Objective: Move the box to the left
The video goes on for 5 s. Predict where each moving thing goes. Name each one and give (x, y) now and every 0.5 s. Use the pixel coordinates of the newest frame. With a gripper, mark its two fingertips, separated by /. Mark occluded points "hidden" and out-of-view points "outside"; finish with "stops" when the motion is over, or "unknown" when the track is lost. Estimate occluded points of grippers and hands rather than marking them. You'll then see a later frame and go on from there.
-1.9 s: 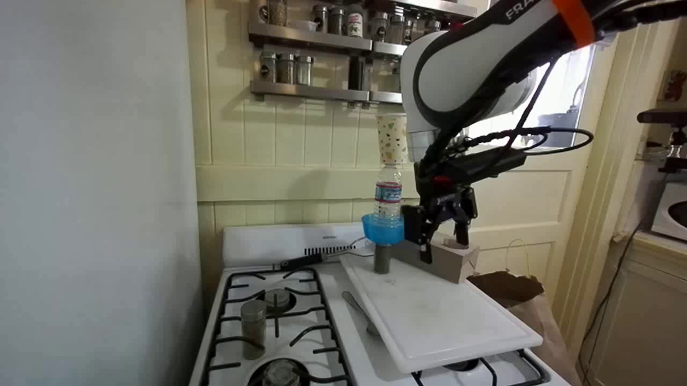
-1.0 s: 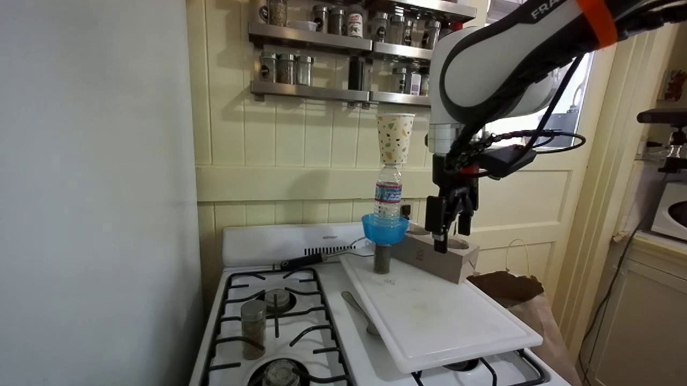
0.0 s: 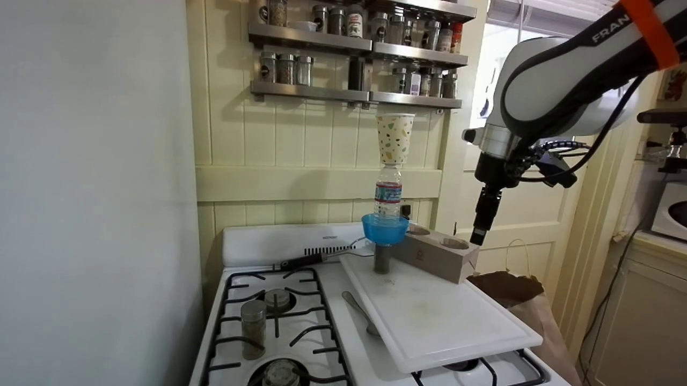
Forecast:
gripper: (480, 225)/(476, 243) (490, 231)/(494, 248) (495, 231)/(496, 247) (485, 228)/(479, 242) (483, 236)/(473, 247) (483, 237)/(473, 247) (483, 236)/(473, 247) (483, 236)/(472, 247) (477, 230)/(467, 241) (472, 233)/(462, 245) (464, 240)/(454, 251)

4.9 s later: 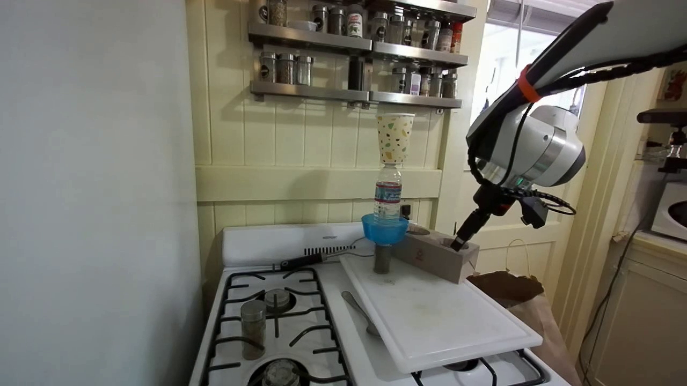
brown cardboard cup-holder box: (435, 252) (435, 252) (435, 252) (435, 252) (436, 251) (441, 244) (448, 235) (456, 230) (472, 217) (487, 185) (492, 146)
gripper: (464, 239)/(454, 250) (464, 239)/(453, 250) (460, 241)/(448, 250) (457, 251)/(448, 259) (452, 254)/(444, 260) (445, 257)/(445, 257) (445, 253)/(445, 253) (449, 247)/(449, 247) (464, 236)/(464, 236) (475, 204)/(475, 204) (471, 165)/(471, 165)

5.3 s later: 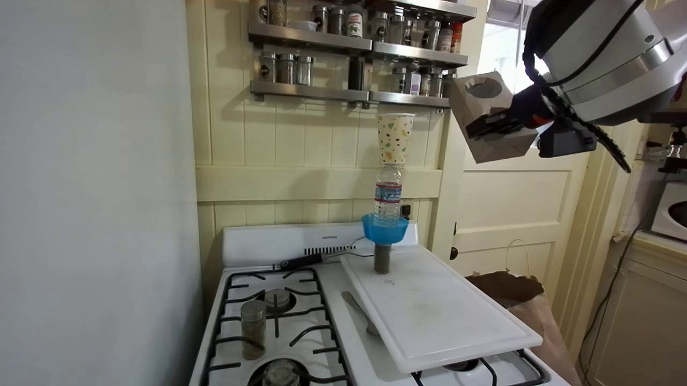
brown cardboard cup-holder box: (492, 118) (494, 90) (495, 64) (497, 39) (501, 23) (505, 14) (509, 10) (511, 7) (512, 6) (513, 5) (506, 3)
gripper: (469, 139)/(469, 139) (469, 113)/(469, 113) (471, 95)/(471, 95) (484, 70)/(484, 70) (511, 62)/(511, 62) (543, 29)/(543, 29) (544, 26)/(544, 26) (554, 24)/(554, 24) outside (559, 13)/(559, 13) outside

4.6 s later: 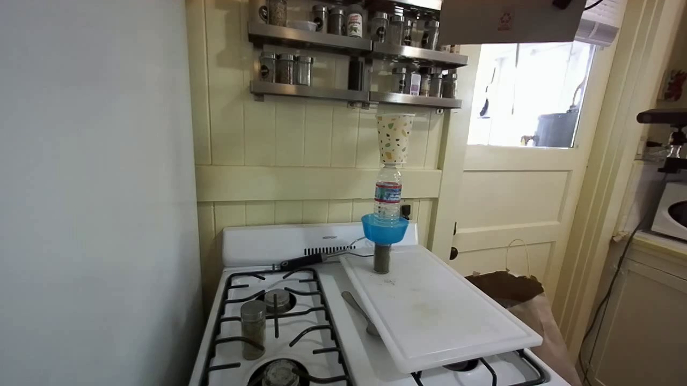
brown cardboard cup-holder box: (513, 4) (504, 3) (490, 20) (482, 24) (468, 40) (456, 50) (450, 49) (446, 45) (443, 44) (437, 55) (440, 57)
gripper: (558, 14)/(558, 14) outside (539, 18)/(540, 18) (527, 21)/(528, 21) (519, 33)/(519, 32) (500, 60)/(500, 60) (497, 51)/(497, 51) (489, 47)/(489, 46) (487, 47)/(487, 47) (480, 57)/(480, 57) (479, 61)/(479, 61)

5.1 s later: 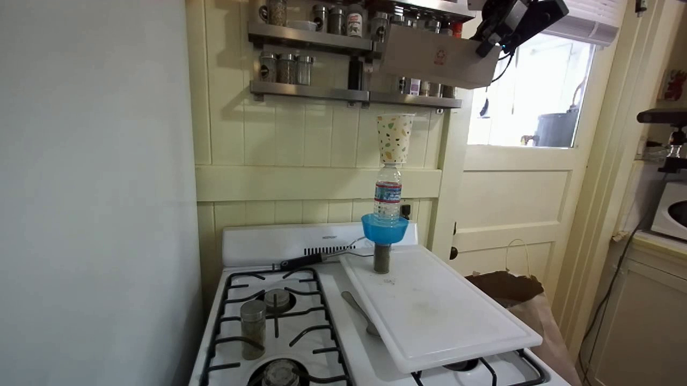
brown cardboard cup-holder box: (441, 57) (441, 56) (442, 48) (454, 27) (474, 5) (472, 8) (460, 19) (452, 75) (444, 147) (431, 209) (429, 251)
gripper: (480, 60)/(480, 60) (479, 61)/(479, 60) (478, 57)/(478, 57) (503, 27)/(504, 27) (551, 1)/(551, 1) (555, 3)/(555, 3) (510, 29)/(510, 29) (529, 77)/(529, 77) (503, 162)/(503, 162) (488, 230)/(488, 230) (495, 266)/(495, 266)

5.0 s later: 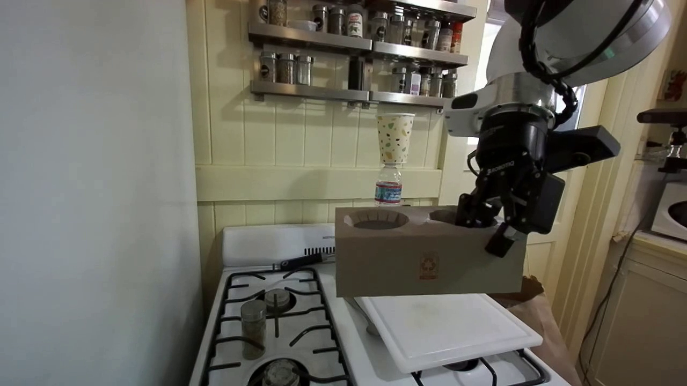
brown cardboard cup-holder box: (429, 251) (382, 234) (341, 276) (325, 319) (317, 328) (309, 335) (300, 338) (293, 346) (290, 352) stops
gripper: (495, 266)/(495, 266) (423, 262)/(423, 262) (381, 306)/(381, 307) (370, 351)/(370, 351) (360, 358)/(360, 358) (357, 365)/(357, 365) (348, 364)/(348, 364) (342, 369)/(345, 373) (339, 356)/(353, 373) (332, 331)/(349, 356) (330, 316)/(349, 342)

